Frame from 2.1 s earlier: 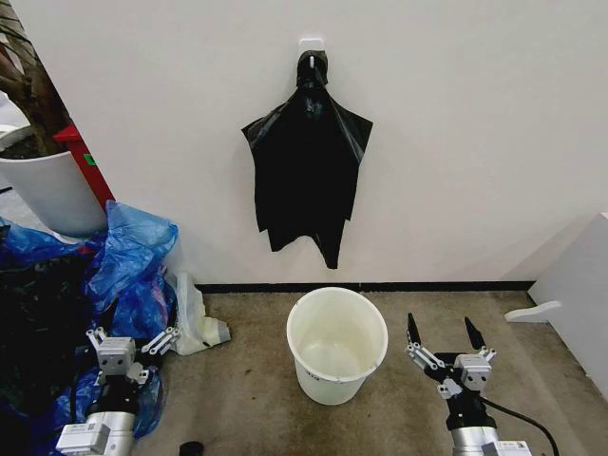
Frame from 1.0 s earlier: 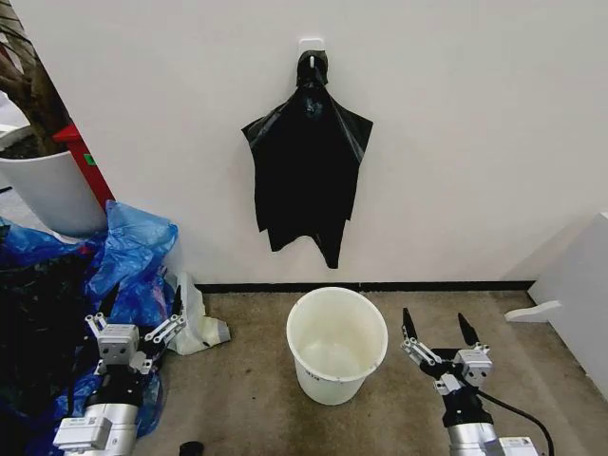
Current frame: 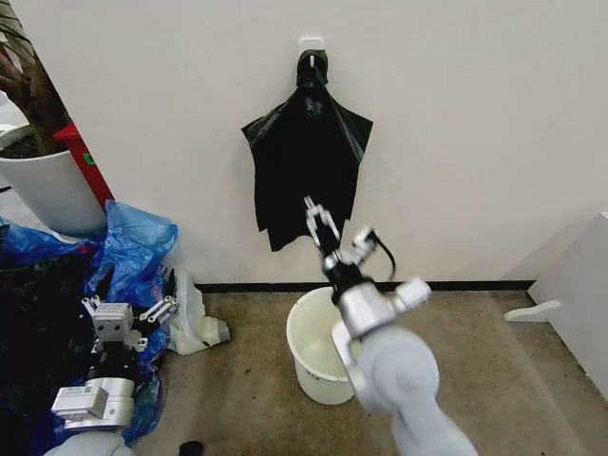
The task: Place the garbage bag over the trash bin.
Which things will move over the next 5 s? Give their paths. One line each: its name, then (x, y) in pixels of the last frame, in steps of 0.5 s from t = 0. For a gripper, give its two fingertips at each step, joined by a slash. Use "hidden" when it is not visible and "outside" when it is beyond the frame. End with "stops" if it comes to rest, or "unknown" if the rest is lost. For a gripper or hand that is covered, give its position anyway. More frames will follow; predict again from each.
robot's right gripper: (314, 224)/(304, 195) (316, 160)/(313, 122) (334, 140)/(326, 104) (304, 140)/(296, 101) (313, 117)/(306, 76) (314, 119)/(307, 83) (315, 104)/(312, 89) (308, 109)/(308, 109) (297, 128)/(297, 127) (277, 156)/(277, 156) (279, 208)/(279, 207)

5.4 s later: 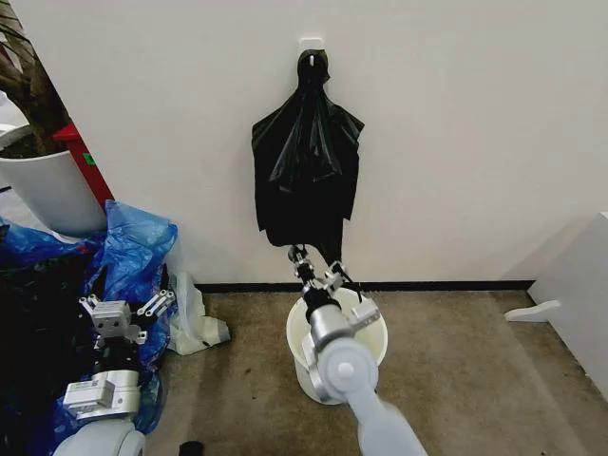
robot's left gripper: (105, 269)/(161, 267) (103, 269)/(160, 267) (101, 271)/(158, 268) (104, 267)/(161, 265) (122, 239)/(176, 242) (195, 191)/(237, 201) (260, 163)/(299, 171) (278, 158)/(318, 161) (266, 161)/(306, 166) (252, 165)/(287, 169) (268, 167)/(282, 169)
robot's right gripper: (296, 248)/(296, 248) (296, 218)/(296, 218) (295, 248)/(295, 248) (300, 266)/(300, 266) (297, 235)/(297, 235) (293, 246)/(293, 246) (299, 255)/(298, 255) (309, 261)/(309, 261) stops

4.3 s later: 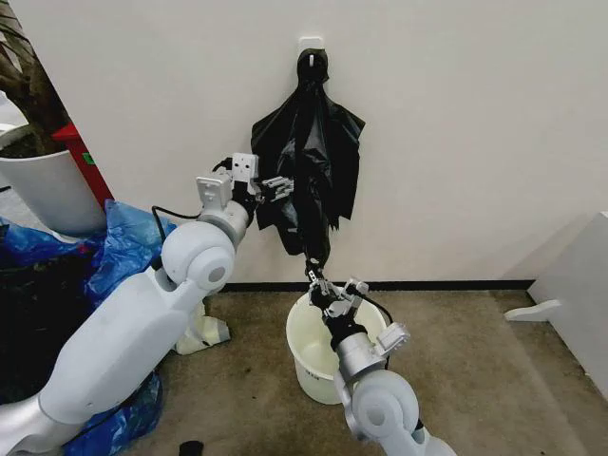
robot's left gripper: (250, 164)/(289, 169) (263, 165)/(285, 167) (282, 165)/(282, 165) (271, 147)/(271, 147) (260, 139)/(260, 139) (257, 146)/(257, 146) (260, 148)/(261, 148) (264, 149)/(264, 149) (266, 150)/(266, 150) (267, 151)/(267, 151) (263, 160)/(264, 160)
robot's right gripper: (307, 262)/(307, 262) (306, 261)/(306, 261) (311, 256)/(311, 256) (320, 265)/(320, 265) (331, 262)/(320, 260) (346, 248)/(315, 244) (366, 195)/(326, 195) (337, 176)/(293, 179) (341, 166)/(299, 171) (361, 164)/(320, 172) (411, 161)/(368, 167)

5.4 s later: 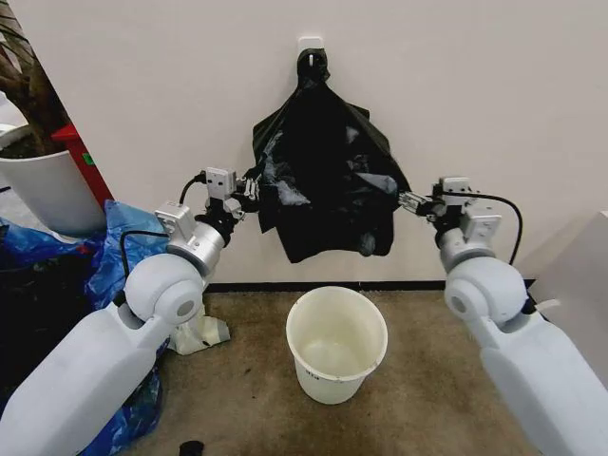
black garbage bag: (326, 179) (317, 180) (311, 178) (305, 177) (304, 176) (309, 176) (310, 175) (310, 175) (312, 179) (319, 205) (335, 235)
robot's left gripper: (260, 165)/(260, 165) (263, 175)/(263, 175) (269, 174)/(270, 174) (262, 176)/(262, 176) (261, 174)/(261, 174) (261, 172)/(261, 172) (263, 172)/(263, 172) (265, 172)/(265, 172) (265, 171)/(265, 171) (266, 214)/(266, 214) (289, 212)/(289, 212)
robot's right gripper: (451, 177)/(407, 179) (411, 171)/(370, 174) (337, 166)/(292, 188) (292, 182)/(252, 197) (313, 172)/(275, 179) (333, 167)/(294, 179) (352, 168)/(316, 181) (350, 174)/(334, 179) (348, 174)/(348, 174) (354, 206)/(354, 206) (377, 169)/(377, 169)

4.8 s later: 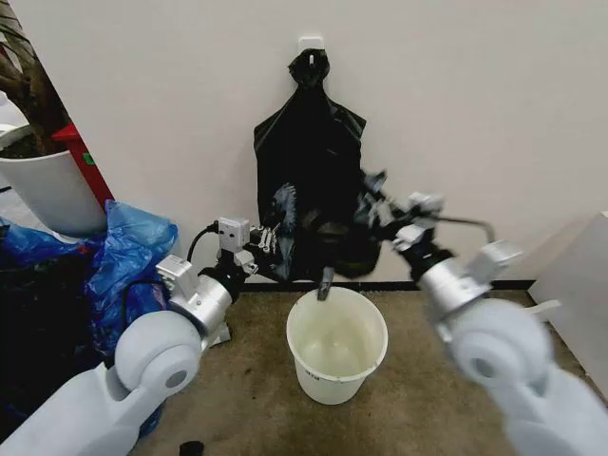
black garbage bag: (325, 234) (349, 238) (351, 232) (354, 240) (340, 292) (336, 305) (321, 320) (320, 320) (327, 322) (330, 340) (329, 360)
robot's left gripper: (279, 215)/(280, 215) (305, 212)/(305, 212) (318, 195)/(319, 195) (324, 202)/(324, 202) (299, 253)/(300, 253) (291, 277)/(291, 277) (235, 294)/(235, 294) (245, 297)/(246, 297) (234, 309)/(234, 309) (252, 319)/(252, 319) (247, 348)/(247, 348)
robot's right gripper: (361, 189)/(361, 189) (386, 171)/(386, 171) (423, 138)/(423, 138) (407, 160)/(407, 160) (373, 217)/(373, 217) (357, 282)/(357, 282) (392, 292)/(392, 292) (390, 286)/(390, 286) (421, 306)/(421, 306) (412, 363)/(412, 363) (404, 381)/(404, 380)

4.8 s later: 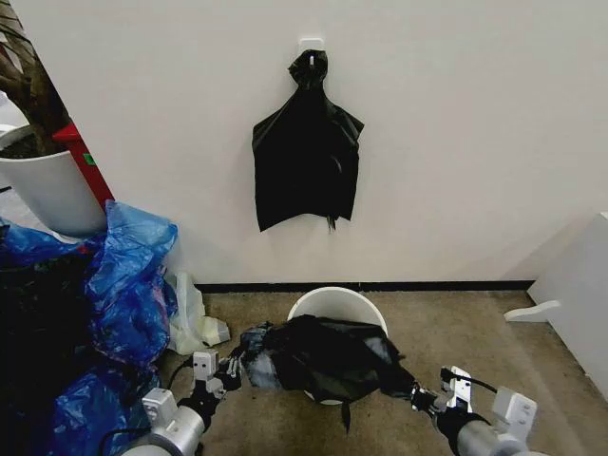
black garbage bag: (327, 359) (332, 362) (335, 361) (335, 355) (334, 347) (333, 338) (332, 330) (332, 342) (333, 353) stops
robot's left gripper: (247, 341)/(247, 341) (253, 348)/(253, 348) (270, 350)/(270, 350) (266, 334)/(267, 334) (276, 331)/(276, 331) (273, 325)/(273, 325) (270, 328)/(270, 328) (266, 331)/(270, 331) (257, 348)/(277, 353) (259, 354)/(289, 365) (264, 354)/(294, 367)
robot's right gripper: (405, 377)/(405, 377) (409, 387)/(409, 387) (408, 367)/(408, 367) (401, 344)/(401, 344) (396, 340)/(396, 340) (394, 329)/(394, 329) (389, 334)/(389, 334) (392, 343)/(384, 340) (407, 369)/(382, 363) (404, 372)/(375, 373) (407, 377)/(376, 385)

